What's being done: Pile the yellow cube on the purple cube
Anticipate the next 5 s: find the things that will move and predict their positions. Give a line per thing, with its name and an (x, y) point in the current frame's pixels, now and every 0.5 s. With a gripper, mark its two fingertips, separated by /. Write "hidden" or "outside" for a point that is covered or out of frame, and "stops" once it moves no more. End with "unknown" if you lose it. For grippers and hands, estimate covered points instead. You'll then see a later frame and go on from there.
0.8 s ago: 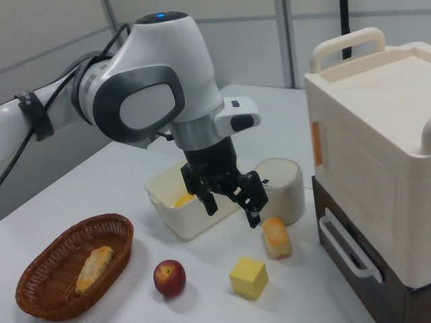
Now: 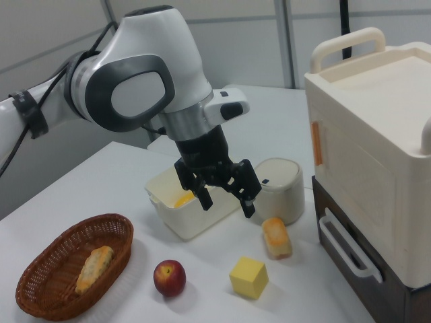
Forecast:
yellow cube: (249, 278) (249, 278) (249, 278) (249, 278) (249, 278) (249, 278) (256, 265) (264, 247) hidden hidden hidden
gripper: (250, 214)/(211, 208) (246, 220)/(208, 213) (236, 225)/(199, 220) (238, 252)/(203, 244) (254, 269)/(225, 258) (262, 277)/(233, 267) (260, 268)/(243, 262) (272, 237)/(253, 229) (282, 290)/(257, 278) outside outside

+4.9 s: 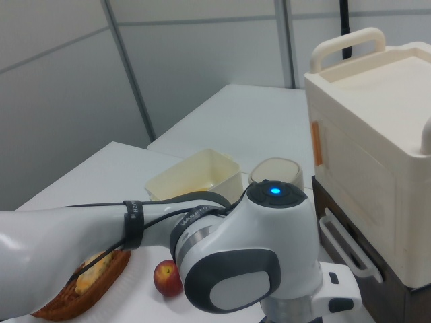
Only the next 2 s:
gripper: outside outside (313, 310)/(268, 290) (250, 223)/(213, 213) (217, 201)/(182, 194)

